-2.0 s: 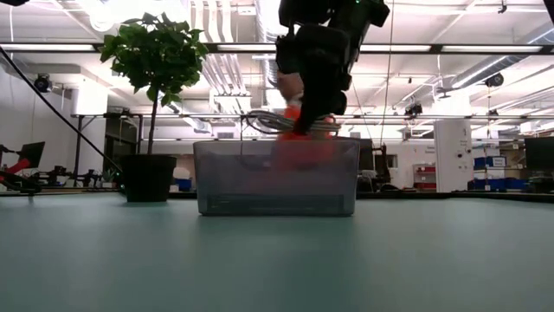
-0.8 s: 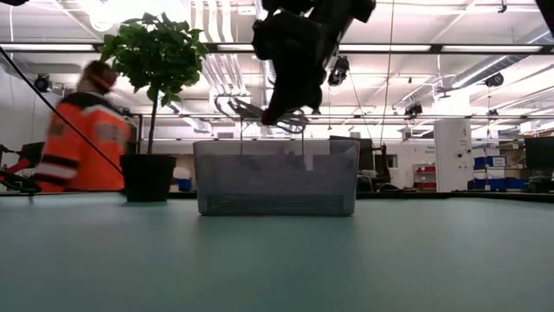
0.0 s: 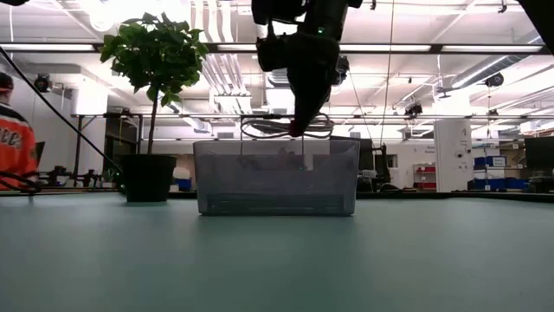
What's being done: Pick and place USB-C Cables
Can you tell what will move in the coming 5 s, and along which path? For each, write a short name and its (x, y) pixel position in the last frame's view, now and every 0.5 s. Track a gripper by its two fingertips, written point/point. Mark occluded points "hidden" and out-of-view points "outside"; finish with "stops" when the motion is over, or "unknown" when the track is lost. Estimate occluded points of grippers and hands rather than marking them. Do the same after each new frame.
gray coiled USB-C cable: (287, 127) (280, 141) (278, 153) (278, 164) (279, 176) (279, 184) (280, 192) stops
robot's right gripper: (288, 114)/(288, 115) (279, 127)/(279, 128) (270, 132)/(271, 133) (267, 148)/(268, 148) (268, 160)/(269, 160) (270, 168)/(271, 168) (271, 175)/(272, 175) (271, 175)/(272, 175) (270, 175)/(272, 174) (273, 149)/(275, 151) (277, 94)/(277, 98)

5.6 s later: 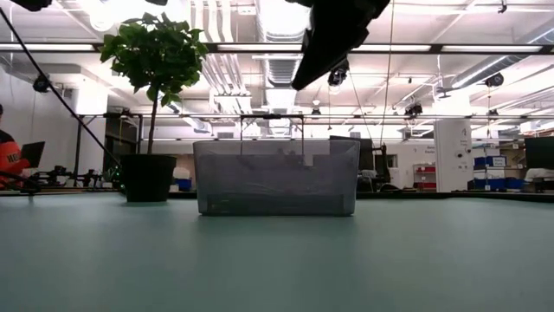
robot's left gripper: outside outside outside outside outside outside outside (296, 86)/(298, 86) (290, 118)/(292, 119) (300, 131)/(303, 132) (298, 132)/(302, 134)
robot's right gripper: (286, 51)/(285, 55) (310, 43)/(309, 47) (337, 36)/(335, 40) (343, 26)/(340, 29) (363, 7)/(360, 11) outside outside outside stops

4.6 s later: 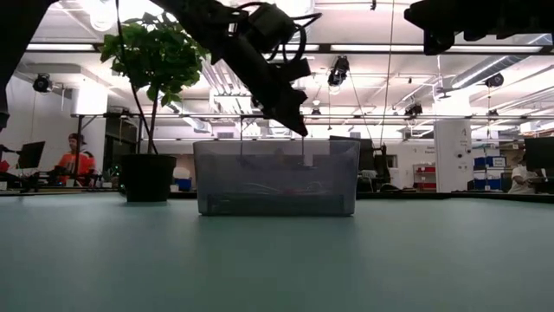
robot's left gripper: (300, 131)/(303, 133) (296, 138)/(299, 140) (287, 153)/(290, 156) (284, 157)/(287, 160) (282, 157)/(285, 160) (280, 157)/(285, 161) (279, 157)/(285, 161) (281, 165)/(286, 169) (283, 162)/(289, 166) (283, 168)/(289, 172) (280, 171)/(285, 176)

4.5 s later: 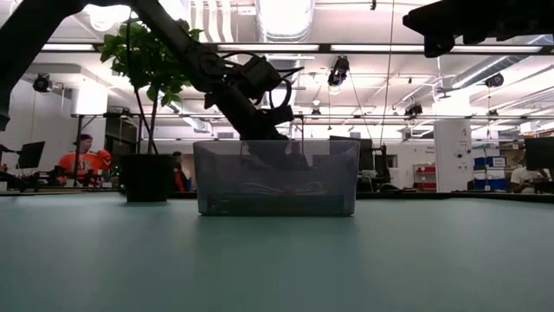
blue braided USB-C cable: hidden hidden hidden hidden hidden hidden hidden hidden hidden (290, 154) (291, 118)
robot's left gripper: (283, 168)/(289, 172) (280, 171)/(285, 176) (278, 178)/(283, 182) (284, 173)/(290, 177) (283, 182)/(289, 187) (279, 185)/(285, 190) (280, 195)/(287, 199) (278, 195)/(284, 199) (279, 197)/(281, 199) (280, 177)/(281, 178) (281, 117)/(281, 117)

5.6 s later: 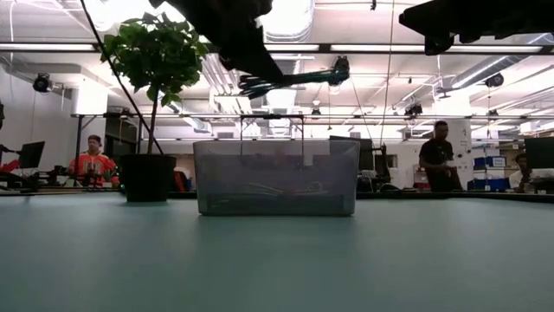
blue braided USB-C cable: (292, 81) (291, 78) (286, 75) (273, 79) (278, 93) (274, 103) (280, 117) (281, 128) (280, 133) stops
robot's left gripper: (282, 79)/(282, 79) (277, 72)/(277, 72) (276, 68)/(276, 68) (256, 67)/(256, 67) (264, 88)/(264, 87) (261, 97)/(261, 97) (268, 106)/(268, 106) (268, 125)/(268, 125) (267, 129)/(267, 129) stops
robot's right gripper: outside outside (398, 8)/(396, 11) (380, 22)/(380, 22) (378, 13)/(378, 13) (379, 17)/(379, 17) (376, 24)/(376, 24) stops

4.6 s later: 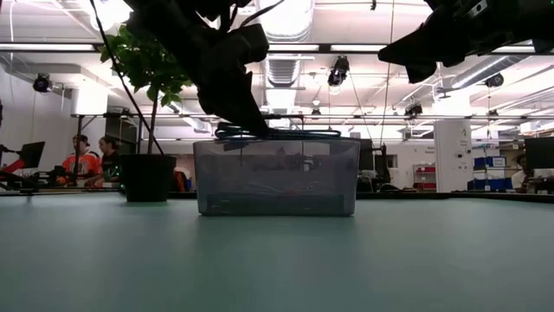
blue braided USB-C cable: (277, 135) (277, 136) (276, 141) (275, 144) (275, 144) (275, 145) (273, 149) (265, 159) (264, 172) (266, 187) (267, 198)
robot's left gripper: (264, 132)/(265, 131) (264, 132)/(264, 131) (263, 139)/(264, 138) (264, 139)/(264, 138) (262, 140)/(263, 139) (262, 140)/(263, 139) (259, 143)/(259, 142) (249, 158)/(249, 157) (249, 159)/(250, 157) (254, 137)/(255, 133) (256, 33)/(254, 26)
robot's right gripper: (375, 27)/(375, 27) (375, 28)/(375, 28) (374, 26)/(374, 26) (374, 27)/(374, 27) (374, 28)/(374, 28) (374, 28)/(374, 28) (374, 28)/(374, 28) (374, 28)/(374, 28) (374, 28)/(374, 28) (373, 26)/(373, 26) (396, 46)/(396, 46)

